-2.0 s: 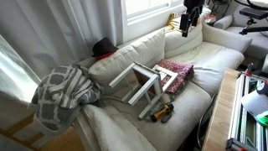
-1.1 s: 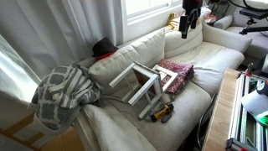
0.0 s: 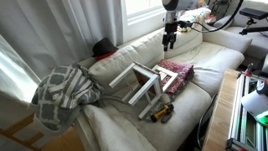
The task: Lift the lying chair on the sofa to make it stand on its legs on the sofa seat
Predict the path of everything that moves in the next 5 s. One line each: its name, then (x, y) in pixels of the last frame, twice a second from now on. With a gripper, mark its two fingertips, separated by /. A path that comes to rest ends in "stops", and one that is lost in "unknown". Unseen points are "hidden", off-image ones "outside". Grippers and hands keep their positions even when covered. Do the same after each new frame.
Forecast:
gripper: (171, 49)/(166, 51) (170, 49)/(165, 51) (174, 53)/(168, 54) (171, 60)/(164, 58) (169, 59)/(162, 57) (168, 62)/(162, 62) (169, 66)/(165, 67) (171, 68)/(167, 70) (171, 72)/(168, 74) (170, 73)/(168, 76) (170, 75)/(168, 77)

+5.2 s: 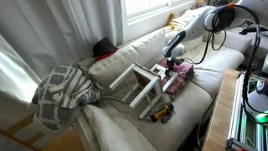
small white wooden chair: (146, 85) (146, 83) (146, 80) (146, 78) (147, 77) (147, 76) (146, 73) (147, 78) (144, 80) (141, 81) (141, 81)
gripper: (169, 76)/(168, 77) (168, 72)/(168, 72) (169, 65)/(169, 65) (170, 62)/(170, 62) (173, 59)/(173, 59) (173, 58)/(173, 58) (172, 56)/(172, 56) (172, 60)/(172, 60) (168, 57)/(166, 59) (167, 57)/(163, 60) (169, 61)/(166, 63)

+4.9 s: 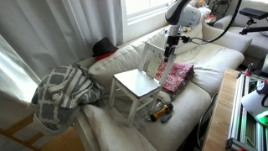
gripper: (169, 61)/(166, 63) (167, 60)/(165, 61) (165, 59)/(164, 59) (165, 54)/(163, 54) (169, 55)/(168, 55) (168, 59)/(166, 59) (163, 63)/(161, 64) (161, 61)/(160, 62) (162, 60)/(161, 61) (163, 59)/(162, 60) (166, 59)/(165, 59)

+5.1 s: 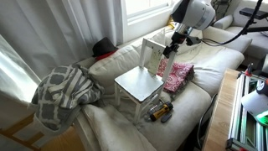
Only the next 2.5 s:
gripper: (166, 59)/(165, 59) (166, 51)/(162, 53) (167, 44)/(161, 47) (176, 37)/(175, 39) (191, 26)/(193, 28) (196, 19)/(200, 22)

